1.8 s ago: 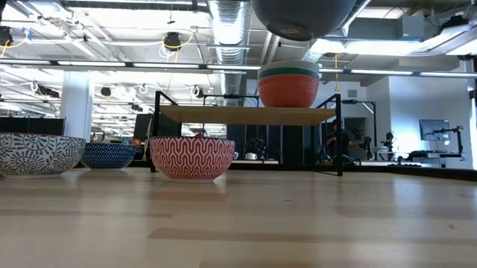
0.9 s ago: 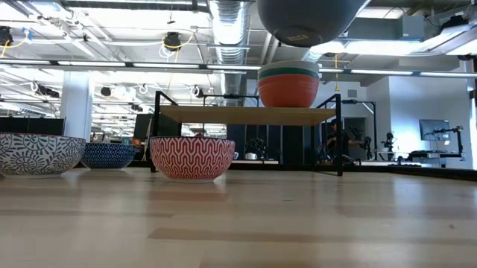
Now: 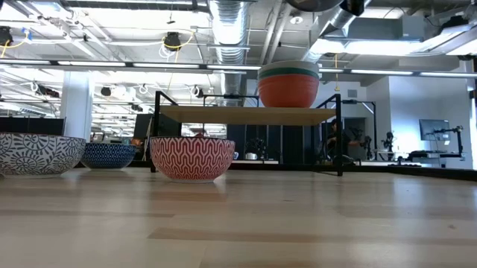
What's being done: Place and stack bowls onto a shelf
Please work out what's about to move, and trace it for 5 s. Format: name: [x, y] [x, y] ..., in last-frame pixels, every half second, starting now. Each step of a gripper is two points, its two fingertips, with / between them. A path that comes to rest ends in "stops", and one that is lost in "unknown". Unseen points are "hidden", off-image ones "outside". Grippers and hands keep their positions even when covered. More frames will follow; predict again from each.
blue-gray bowl: [316, 2] [319, 1] hidden [289, 10] [293, 50] [292, 76] [291, 80] [291, 77] stops
robot's left gripper: outside outside outside [232, 10]/outside [229, 36]/[238, 22] [225, 48]/[234, 35] [222, 49]/[232, 37] [220, 43]/[230, 30] [218, 38]/[228, 25] [207, 26]/[216, 13] [191, 47]/[197, 36]
robot's right gripper: [313, 6]/[314, 6] [318, 2]/[318, 2] outside [293, 28]/[293, 29] [300, 71]/[300, 72] [293, 70]/[296, 74] [285, 61]/[289, 66] [283, 51]/[286, 55] [277, 48]/[279, 53] [278, 13]/[279, 21] outside/[266, 9]

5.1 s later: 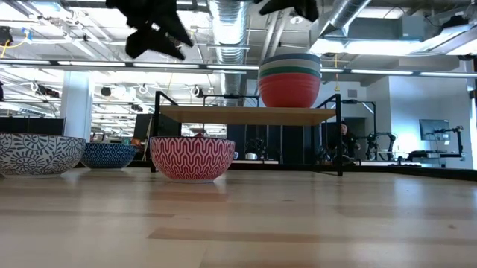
red patterned bowl: [192, 159] [192, 159] [192, 159] [193, 151] [197, 125] [207, 75] [217, 25] [216, 16] [207, 57] [208, 98] [208, 98]
robot's left gripper: [187, 52]/[194, 40] [155, 94]/[163, 85] [167, 133]/[176, 125] [180, 157]/[184, 155] [194, 124]/[194, 124] [208, 67]/[208, 67] [211, 43]/[211, 42] [209, 30]/[209, 30] [200, 61]/[200, 61] [199, 98]/[200, 98] [197, 95]/[202, 92]
robot's right gripper: [254, 3]/[259, 14] [229, 61]/[239, 71] [269, 26]/[277, 37] [288, 22]/[294, 31] [276, 22]/[280, 31] [278, 20]/[281, 29] [277, 16]/[281, 26] outside/[283, 3] [287, 10]/[291, 21] [279, 5]/[284, 16] outside/[278, 8]

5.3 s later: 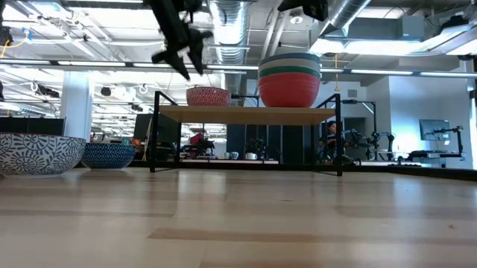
orange textured bowl: hidden hidden hidden hidden hidden hidden hidden [26, 130] [113, 127] [163, 153] [192, 122]
robot's left gripper: [191, 75]/[202, 70] [186, 9]/outside outside [110, 14]/outside outside outside outside outside [94, 127]/[94, 127] [138, 143]/[139, 143] [168, 113]/[168, 113]
robot's right gripper: outside/[278, 9] outside outside outside outside/[127, 4] outside/[130, 6] outside/[172, 4] outside [245, 55]/[249, 66] [245, 81]/[249, 94] [249, 73]/[253, 87]

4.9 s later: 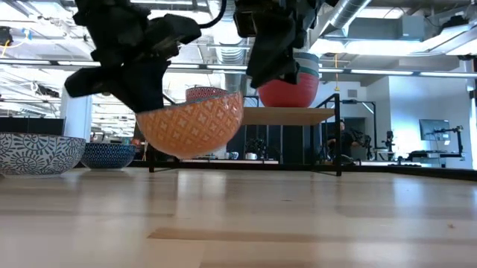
orange textured bowl: [191, 127] [195, 103] [198, 83] [191, 87] [187, 67] [184, 48] [209, 38] [204, 43] [200, 55] [202, 77] [206, 88]
robot's left gripper: [167, 117]/[167, 117] [170, 96]/[170, 96] [175, 79]/[175, 79] [169, 81]/[169, 81] [159, 69]/[159, 69] [164, 50]/[164, 50] [189, 41]/[189, 41] [186, 40]/[186, 40] [184, 50]/[184, 50] [191, 78]/[191, 78] [195, 82]/[197, 81]
robot's right gripper: [248, 74]/[252, 87] [251, 45]/[254, 60] [252, 31]/[255, 46] [249, 23]/[252, 39] outside/[246, 5] outside outside/[286, 5] outside/[280, 10] outside/[268, 5] outside/[267, 8] outside/[268, 11]

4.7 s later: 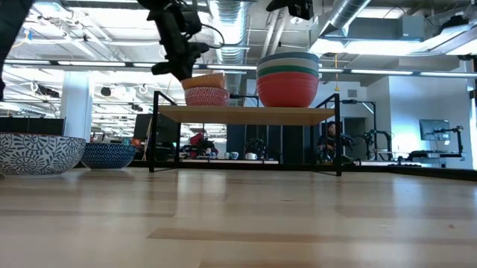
black-and-white floral bowl: [34, 155] [34, 155] [34, 155] [34, 155] [34, 155] [35, 155] [36, 155] [36, 155] [58, 147] [59, 145] [114, 144]
robot's left gripper: [190, 83]/[190, 83] [193, 83]/[197, 81] [193, 76]/[198, 74] [162, 18]/[168, 17] outside [109, 3]/outside [98, 10]/[103, 6] [103, 13]/[109, 9] [99, 13]/[105, 9] stops
robot's right gripper: outside/[267, 10] outside/[267, 11] outside/[268, 12] [243, 5]/[245, 19] [154, 3]/[161, 21] [88, 99]/[98, 113] [81, 129]/[100, 147] [83, 130]/[101, 147] [89, 150]/[106, 163] [95, 154]/[103, 161] [125, 162]/[126, 162]

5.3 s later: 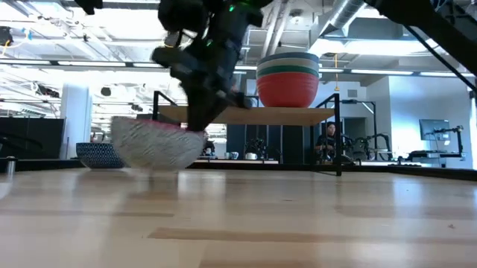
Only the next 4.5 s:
black-and-white floral bowl: [157, 144] [182, 149] [183, 157] [180, 159] [218, 81] [227, 56] [227, 55] [225, 53] [220, 36] [215, 19]
robot's left gripper: [98, 8]/[104, 4] outside outside outside [115, 19]/[122, 13] [187, 29]/[196, 20] [188, 45]/[202, 34] [196, 47]/[198, 46] [192, 50]/[192, 50] [187, 32]/[187, 32]
robot's right gripper: [190, 138]/[190, 138] [212, 154]/[214, 154] [204, 158]/[212, 159] [199, 156]/[200, 156] [232, 87]/[233, 87] [240, 52]/[241, 52] [237, 49]/[238, 49] [238, 45]/[239, 46] [245, 48]/[249, 49] outside/[280, 10]

